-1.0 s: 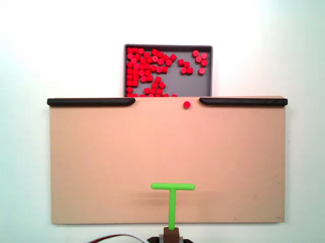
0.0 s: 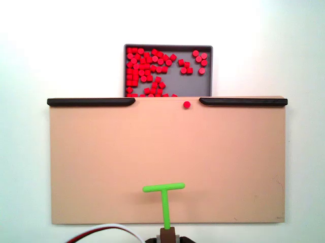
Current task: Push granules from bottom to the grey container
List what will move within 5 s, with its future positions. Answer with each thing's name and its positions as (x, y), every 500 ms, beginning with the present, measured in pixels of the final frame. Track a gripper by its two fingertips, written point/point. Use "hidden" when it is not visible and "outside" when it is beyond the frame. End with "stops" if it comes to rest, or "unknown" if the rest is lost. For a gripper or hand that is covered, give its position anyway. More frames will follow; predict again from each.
red cylindrical granule: (187, 105) (187, 105) (187, 105) (187, 105) (187, 105) (187, 105) (187, 105) (187, 104) (187, 101) (186, 96) (184, 78)
green T-shaped pusher with brown handle: (166, 212) (168, 212) (169, 212) (170, 208) (176, 194) (179, 175) (179, 164) (179, 153) (180, 141) (180, 129) (176, 120)
black robot gripper: (155, 240)/(181, 238) (158, 240)/(182, 238) (158, 240)/(183, 238) (160, 235)/(184, 233) (165, 217)/(189, 216) (168, 196)/(191, 195) (168, 183)/(191, 183) (169, 172)/(191, 172) (170, 159)/(191, 159) (169, 147)/(191, 147) (166, 137)/(186, 138)

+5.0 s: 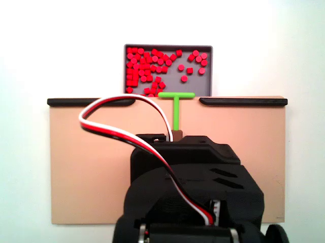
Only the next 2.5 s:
green T-shaped pusher with brown handle: (176, 120) (170, 113) (168, 111) (173, 136) (173, 191) (168, 213)
black robot gripper: (166, 137)/(186, 138) (159, 129)/(180, 130) (157, 130)/(179, 130) (160, 160)/(185, 161) (159, 218)/(185, 219) (154, 241)/(181, 242)

